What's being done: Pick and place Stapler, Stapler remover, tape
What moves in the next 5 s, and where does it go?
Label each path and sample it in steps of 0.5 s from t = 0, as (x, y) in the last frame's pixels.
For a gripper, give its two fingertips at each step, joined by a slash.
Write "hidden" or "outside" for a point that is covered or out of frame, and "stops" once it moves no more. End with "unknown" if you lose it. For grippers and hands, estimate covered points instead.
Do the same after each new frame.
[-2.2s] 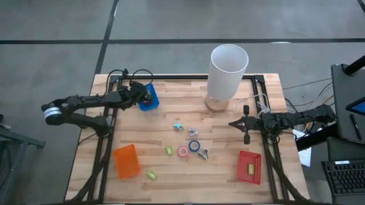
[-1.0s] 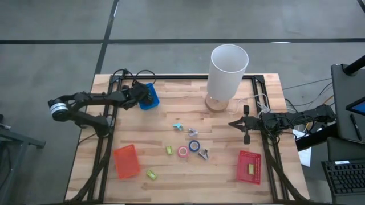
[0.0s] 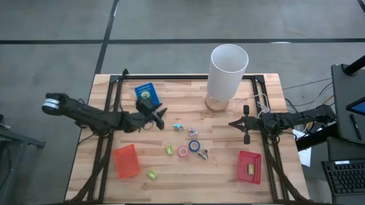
robot's left gripper: (162, 104)/(167, 108) (170, 112)/(174, 116) (174, 115)/(177, 120) (176, 117)/(180, 122) (180, 124)/(182, 130) (181, 144)/(181, 151) (185, 154)/(186, 160) (184, 152)/(185, 158) stops

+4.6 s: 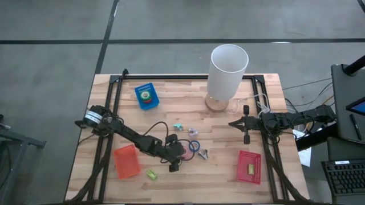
pink tape roll: (183, 151) (183, 151) (183, 151) (183, 151) (181, 151) (173, 140) (161, 117) (156, 101) hidden hidden hidden
robot's left gripper: (183, 151)/(184, 157) (183, 152)/(183, 158) (183, 151)/(184, 159) (183, 152)/(183, 159) (183, 155)/(183, 156) (176, 140)/(176, 142) (164, 112)/(165, 114) (157, 102)/(158, 103) (153, 94)/(154, 95) (147, 89)/(148, 90) (152, 101)/(154, 102)

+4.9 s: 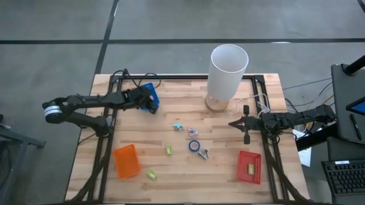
robot's left gripper: (152, 100)/(153, 101) (151, 99)/(153, 100) (152, 98)/(153, 99) (152, 98)/(155, 101) (153, 95)/(158, 99) (164, 99)/(168, 104) (175, 113)/(177, 120) (180, 117)/(183, 124) (184, 118)/(186, 126) (186, 119)/(188, 126) (186, 128)/(187, 136)

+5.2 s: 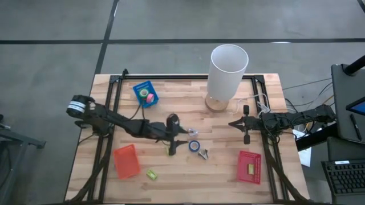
robot's left gripper: (189, 133)/(189, 142) (195, 144)/(195, 152) (193, 145)/(193, 152) (193, 148)/(193, 150) (191, 148)/(191, 150) (178, 128)/(178, 130) (157, 100)/(158, 101) (151, 94)/(153, 95) (147, 90)/(148, 91) (150, 95)/(151, 96) (147, 93)/(151, 96)

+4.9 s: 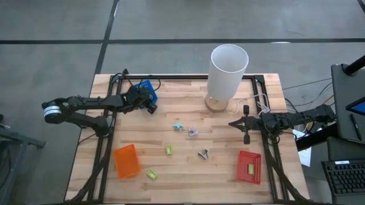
robot's left gripper: (149, 94)/(152, 97) (149, 95)/(153, 99) (156, 102)/(160, 107) (166, 113)/(168, 119) (176, 112)/(178, 118) (182, 114)/(184, 120) (185, 115)/(187, 121) stops

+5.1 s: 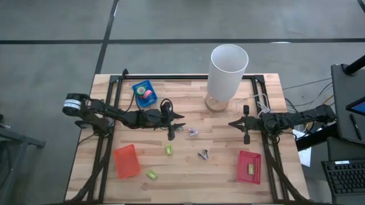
teal staple remover: (178, 126) (178, 126) (178, 126) (178, 126) (178, 126) (178, 126) (178, 126) (178, 126) (179, 126) (177, 130) (170, 136)
robot's left gripper: (184, 117)/(185, 123) (184, 117)/(185, 123) (184, 117)/(186, 124) (184, 117)/(186, 124) (184, 117)/(186, 124) (183, 119)/(184, 125) (176, 119)/(177, 125) (176, 120)/(178, 126) (178, 122)/(179, 128) (179, 125)/(179, 126) (169, 135)/(169, 136)

